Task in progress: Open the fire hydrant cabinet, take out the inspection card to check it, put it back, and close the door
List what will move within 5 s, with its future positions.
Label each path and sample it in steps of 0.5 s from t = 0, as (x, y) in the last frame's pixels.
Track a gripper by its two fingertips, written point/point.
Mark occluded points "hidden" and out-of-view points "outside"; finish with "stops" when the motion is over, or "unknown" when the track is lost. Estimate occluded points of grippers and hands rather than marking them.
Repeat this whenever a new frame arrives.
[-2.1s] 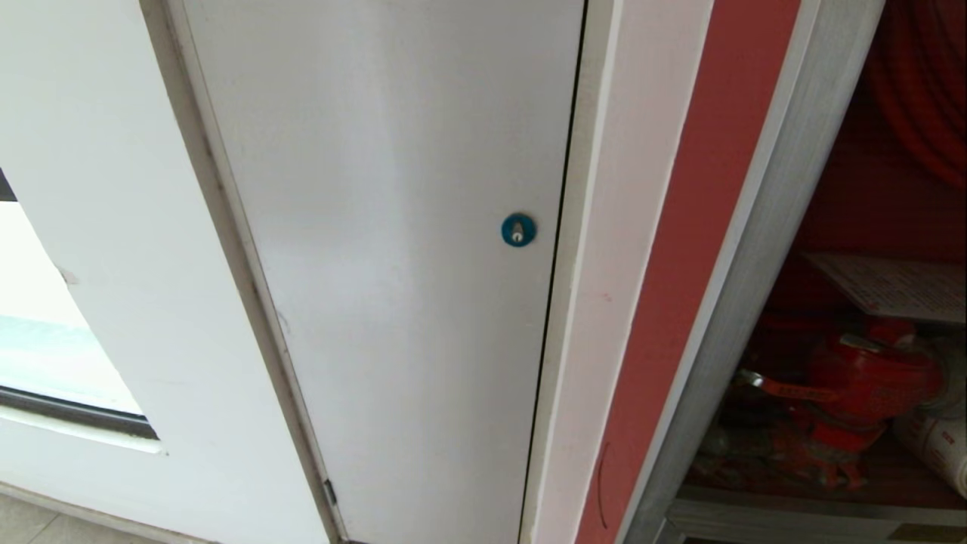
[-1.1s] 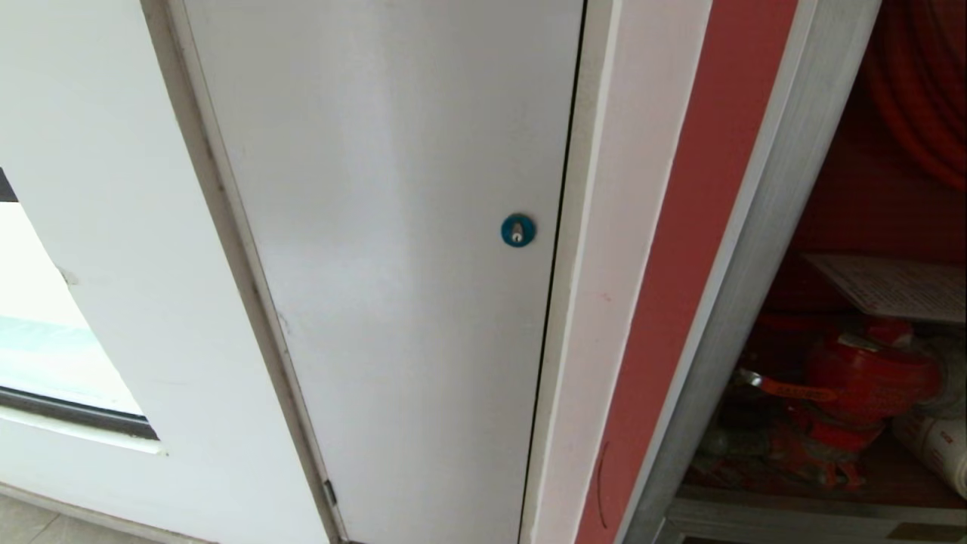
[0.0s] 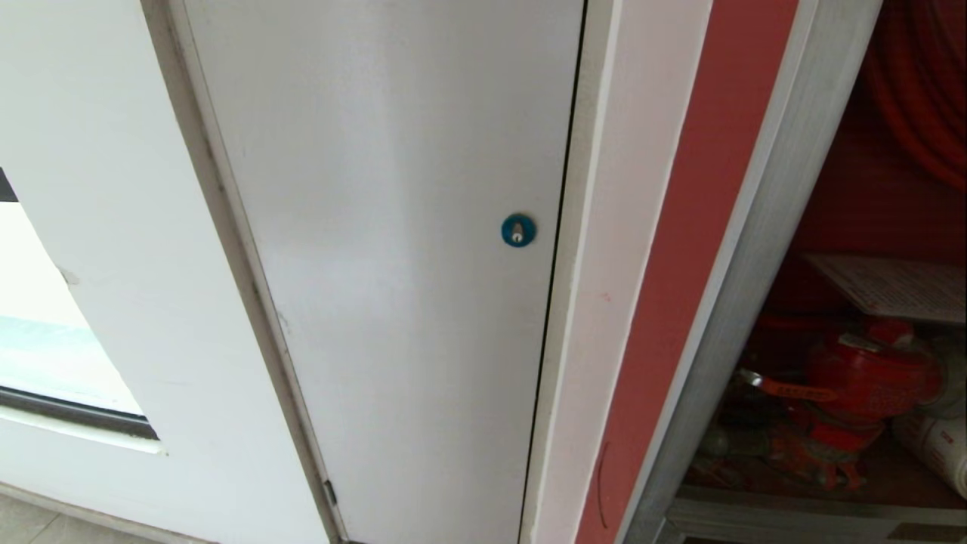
metal-framed frosted glass cabinet door: hidden hidden hidden hidden hidden hidden hidden (947, 338) (935, 309) (931, 296) (931, 296)

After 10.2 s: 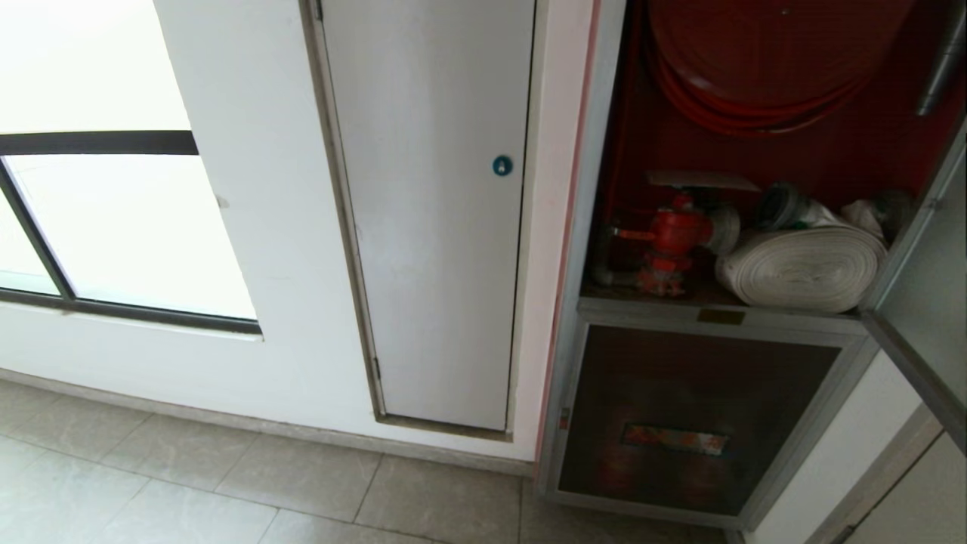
metal-framed frosted glass cabinet door: (931, 296) (931, 303) (929, 335) (923, 365) (895, 290) (852, 204) (808, 171) (795, 163) stops
black gripper with white tips: outside outside outside outside outside (856, 168)/(853, 175) (756, 163)/(755, 169) (723, 179)/(723, 184) (738, 220)/(738, 227) (779, 276)/(779, 285) (887, 402)/(886, 412)

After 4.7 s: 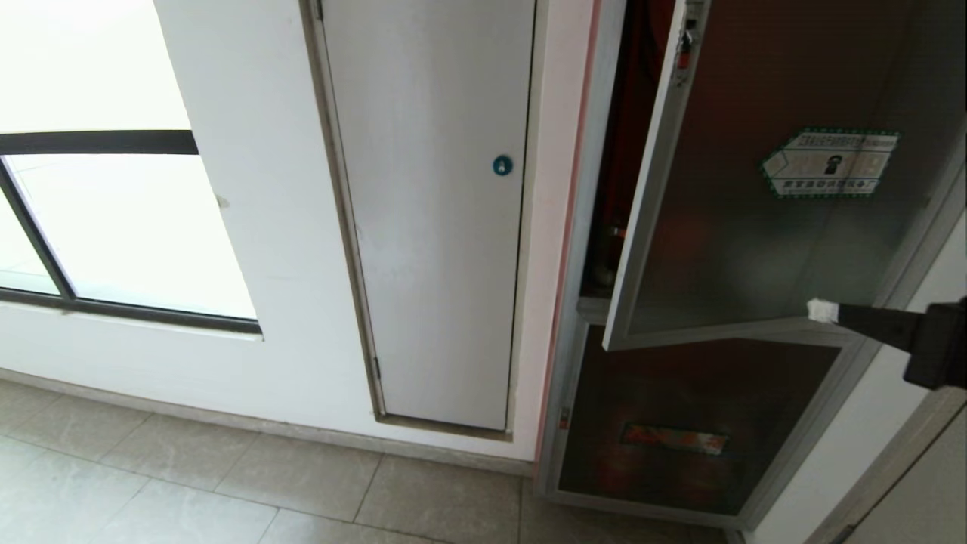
metal-framed frosted glass cabinet door: (795, 163) (795, 163) (795, 163) (795, 163) (795, 163) (795, 163) (795, 163) (795, 163) (798, 166) (812, 176) (836, 246)
black gripper with white tips: (810, 305)/(810, 314) (919, 441)/(917, 452) outside outside outside outside outside outside outside outside outside

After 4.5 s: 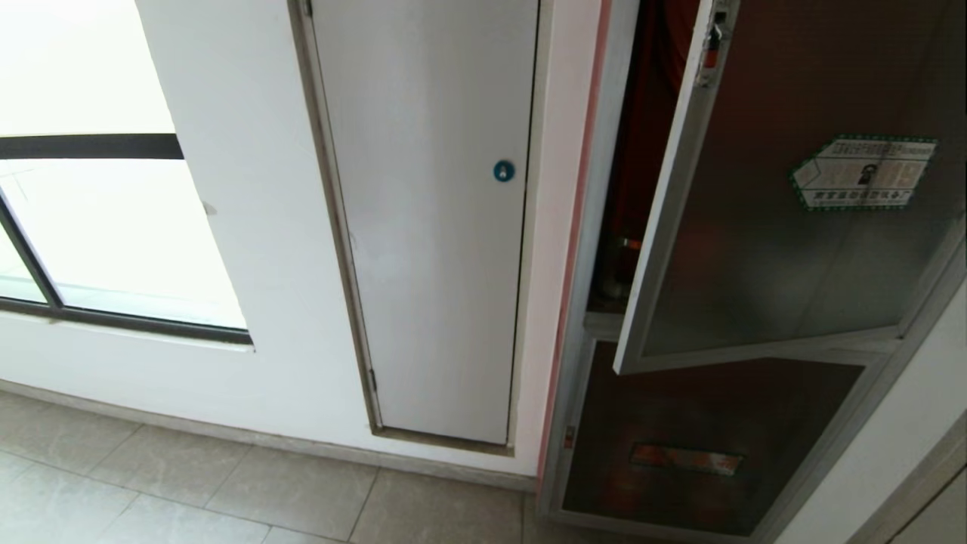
metal-framed frosted glass cabinet door: (813, 177) (838, 251) (863, 325) (891, 407) (921, 489) (920, 487) (920, 487) (920, 487) (920, 487) (920, 487) (913, 468)

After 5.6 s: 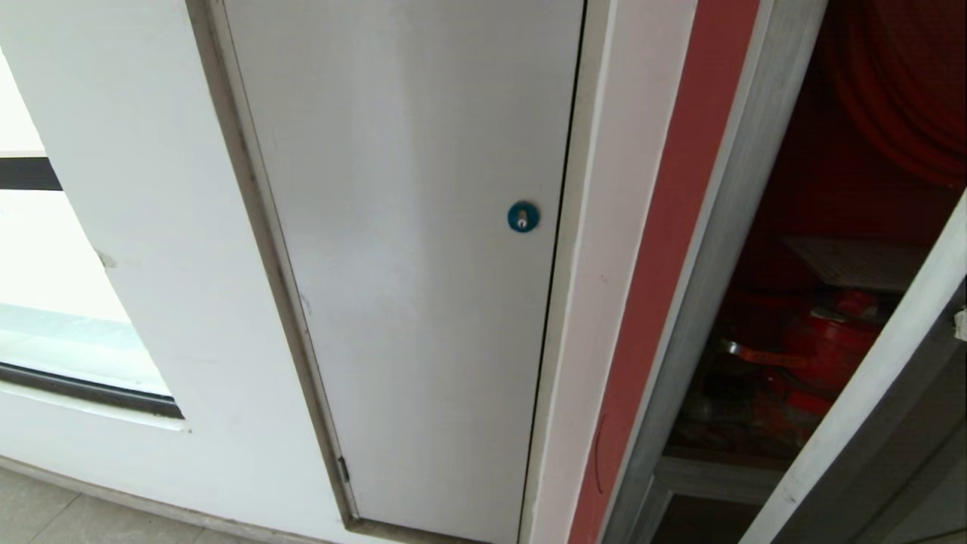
metal-framed frosted glass cabinet door: (896, 426) (877, 358) (858, 307) (847, 282) stops
black gripper with white tips: (958, 319)/(956, 329) (878, 271)/(877, 280) (813, 239)/(811, 248) (790, 210)/(788, 217) (785, 203)/(784, 211) (814, 195)/(813, 204) outside outside outside outside outside

